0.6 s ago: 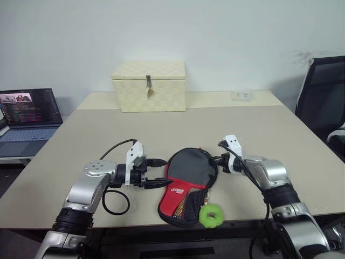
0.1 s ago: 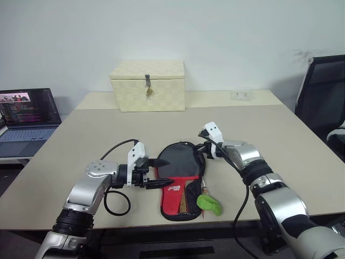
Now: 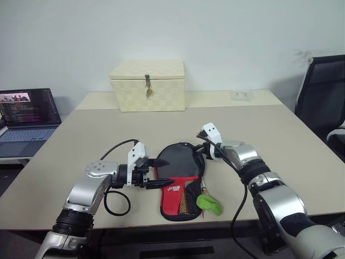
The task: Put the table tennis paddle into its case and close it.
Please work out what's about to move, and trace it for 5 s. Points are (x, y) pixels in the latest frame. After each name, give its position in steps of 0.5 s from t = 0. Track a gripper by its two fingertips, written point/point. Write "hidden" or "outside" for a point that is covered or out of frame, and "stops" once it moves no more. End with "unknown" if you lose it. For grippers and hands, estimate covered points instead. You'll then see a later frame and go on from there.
red and black paddle case: (180, 180) (182, 180) (184, 181) (185, 181) (185, 181) (185, 182) (187, 182) (189, 183) (188, 183) stops
green plush zipper charm: (209, 205) (211, 205) (213, 205) (216, 203) (220, 200) (224, 197) (219, 215) (211, 240) (203, 237) (196, 232) (200, 236)
left gripper: (170, 163)/(175, 181) (179, 162)/(182, 179) (187, 160)/(190, 176) (189, 161)/(191, 178) (189, 162)/(192, 179) (189, 163)/(192, 180) (190, 164)/(193, 180) (191, 165)/(195, 181) (186, 161)/(191, 178) (179, 156)/(186, 173) (168, 145)/(176, 160)
right gripper: (195, 147)/(196, 152) (206, 161)/(203, 171) (217, 174)/(211, 190) (221, 190)/(216, 207) (221, 191)/(218, 203) (222, 191)/(219, 199) (219, 212)/(216, 221) (215, 238)/(210, 250) (215, 210)/(209, 222) (217, 174)/(211, 186) (218, 149)/(211, 160)

